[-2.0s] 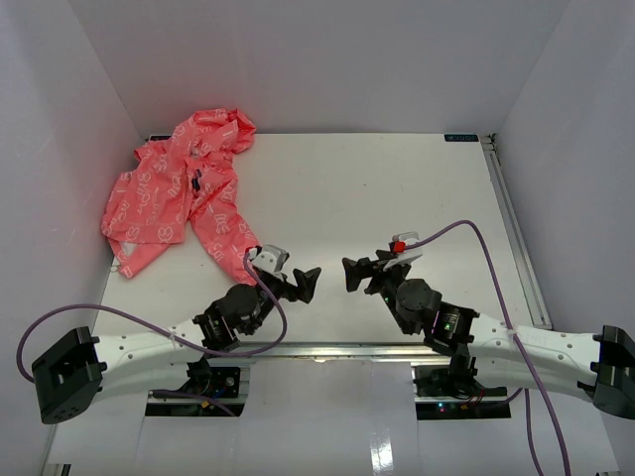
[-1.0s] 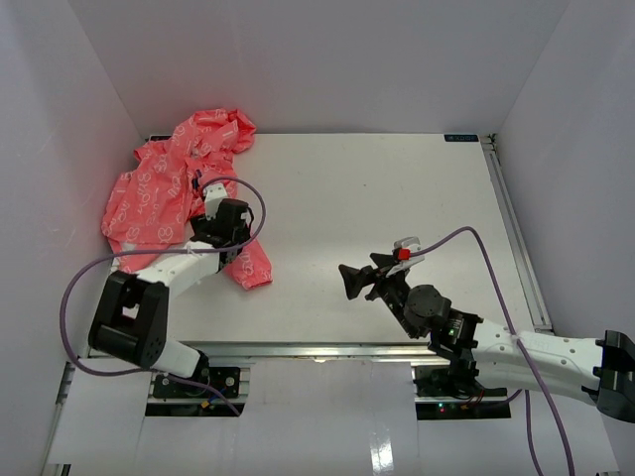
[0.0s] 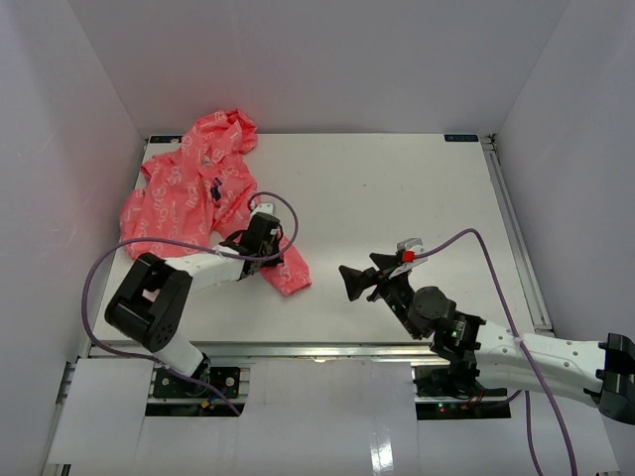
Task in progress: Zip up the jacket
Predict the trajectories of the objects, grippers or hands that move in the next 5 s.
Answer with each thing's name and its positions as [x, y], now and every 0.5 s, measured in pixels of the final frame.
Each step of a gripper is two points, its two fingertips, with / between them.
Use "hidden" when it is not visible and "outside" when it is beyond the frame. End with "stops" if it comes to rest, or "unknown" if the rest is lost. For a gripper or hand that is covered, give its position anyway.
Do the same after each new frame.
pink patterned hooded jacket: [208, 200] [286, 218] stops
robot's left gripper: [274, 256]/[274, 256] [358, 214]/[373, 216] [275, 214]/[306, 215] [282, 238]/[308, 237] [302, 255]/[317, 254] [289, 251]/[294, 250] [294, 243]/[313, 241] [294, 239]/[297, 239] [284, 241]/[299, 240] [296, 243]/[305, 242] [297, 235]/[298, 235]

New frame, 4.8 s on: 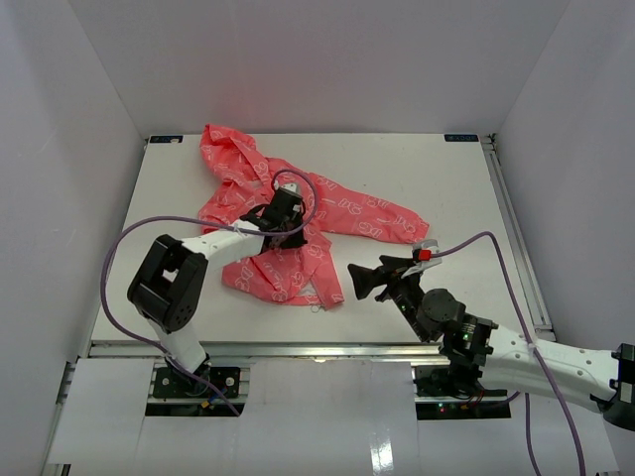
pink patterned hooded jacket: [288, 218] [288, 219] [288, 222] [288, 224] [288, 224] [288, 224] [288, 225] [288, 229] stops
robot's left gripper: [300, 241]/[300, 241] [292, 239]/[292, 239] [265, 274]/[269, 273] [261, 273]/[264, 273] [269, 267]/[287, 265] [296, 263]/[318, 261] [293, 273]/[293, 273] [283, 283]/[283, 283] [284, 283]/[284, 283] [284, 282]/[284, 282] [270, 276]/[288, 275]
robot's right gripper: [350, 264]/[379, 256] [348, 266]/[378, 258] [337, 269]/[367, 259] [296, 243]/[321, 222] [319, 262]/[343, 247] [362, 240]/[393, 237] [356, 246]/[385, 238] [315, 261]/[327, 245] [303, 268]/[309, 255] [299, 276]/[304, 266] [290, 277]/[290, 277]

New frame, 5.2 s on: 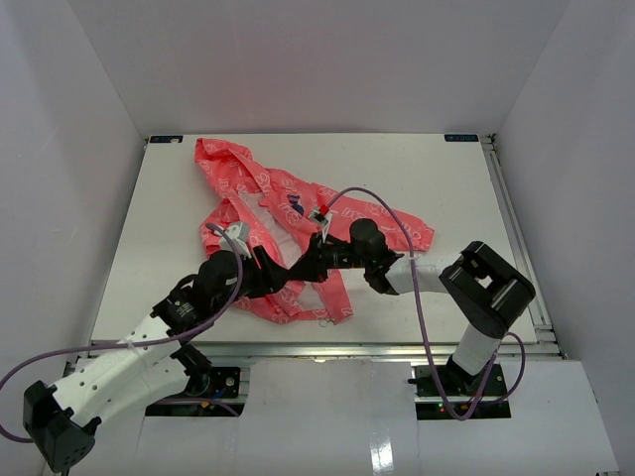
robot's left gripper: [273, 275]/[290, 272] [280, 285]/[293, 280] [281, 284]/[293, 280] [283, 284]/[290, 281] [284, 284]/[286, 283] [283, 284]/[285, 284] [283, 285]/[285, 285] [277, 284]/[279, 284] stops
robot's right gripper: [285, 274]/[285, 274] [278, 263]/[278, 263] [277, 268]/[277, 267] [276, 272]/[276, 272] [275, 271]/[275, 271] [275, 274]/[275, 273] [289, 279]/[297, 271] [324, 262]/[334, 260] [339, 288]/[352, 282] [340, 312]/[352, 303] [335, 315]/[347, 305]

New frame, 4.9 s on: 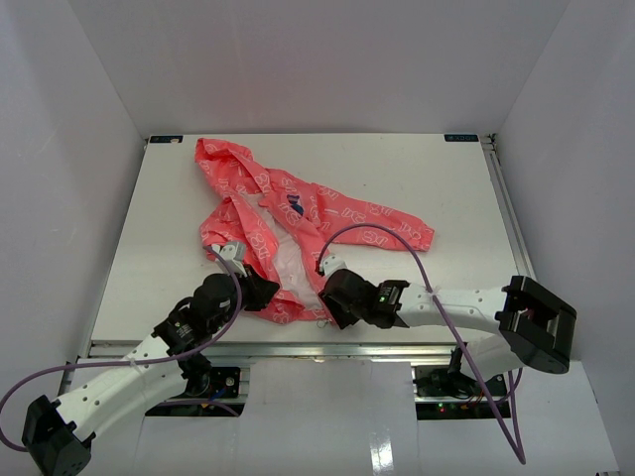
robot's right gripper: [335, 315]/[347, 305] [333, 313]/[345, 303] [335, 314]/[345, 306] [334, 317]/[344, 309] [336, 312]/[336, 312] [339, 311]/[339, 310] [333, 301]/[334, 300] [333, 301]/[333, 301] [336, 309]/[345, 303] [330, 309]/[339, 303] [330, 313]/[338, 306]

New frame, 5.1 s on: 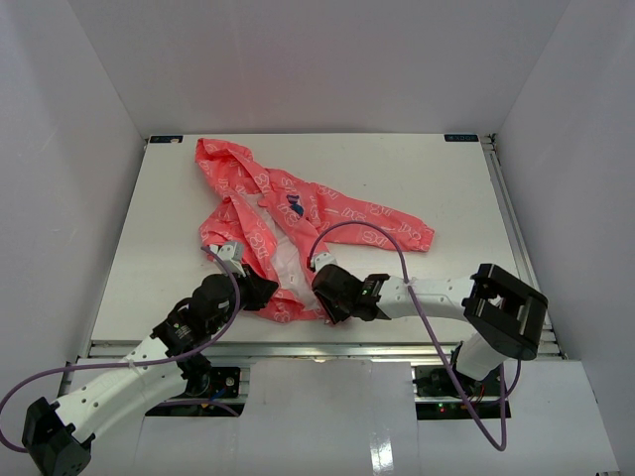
pink patterned hooded jacket: [289, 231] [289, 231] [289, 231] [289, 231] [288, 230] [289, 231] [289, 231] [285, 223] [280, 213] stops
robot's left gripper: [274, 283]/[275, 283] [274, 283]/[275, 283] [274, 283]/[275, 283] [274, 283]/[275, 283] [279, 280]/[281, 280] [277, 282]/[278, 282] [275, 284]/[277, 284] [263, 268]/[265, 267] [268, 249]/[270, 249] stops
robot's right gripper: [330, 313]/[338, 307] [329, 308]/[330, 308] [330, 304]/[330, 304] [319, 293]/[319, 293] [313, 291]/[314, 291] [335, 295]/[343, 291] [321, 306]/[333, 298] [318, 271]/[318, 270] [313, 265]/[315, 264] [312, 262]/[314, 260] [313, 259]/[313, 259]

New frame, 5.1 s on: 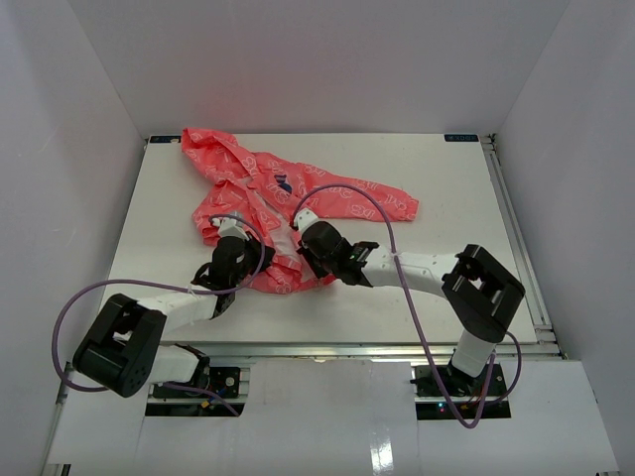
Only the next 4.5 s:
robot's left gripper: [270, 250]/[271, 249] [271, 252]/[272, 251] [271, 253]/[273, 252] [271, 253]/[273, 252] [271, 253]/[273, 252] [271, 253]/[273, 252] [271, 253]/[273, 252] [272, 252]/[274, 252] [281, 240]/[282, 240] [283, 253]/[284, 253]
robot's right gripper: [314, 261]/[314, 261] [321, 289]/[326, 286] [325, 281]/[334, 276] [328, 298]/[337, 290] [330, 302]/[338, 294] [333, 298]/[335, 297] [334, 293]/[335, 293] [324, 269]/[324, 269] [313, 264]/[313, 264] [314, 252]/[314, 252]

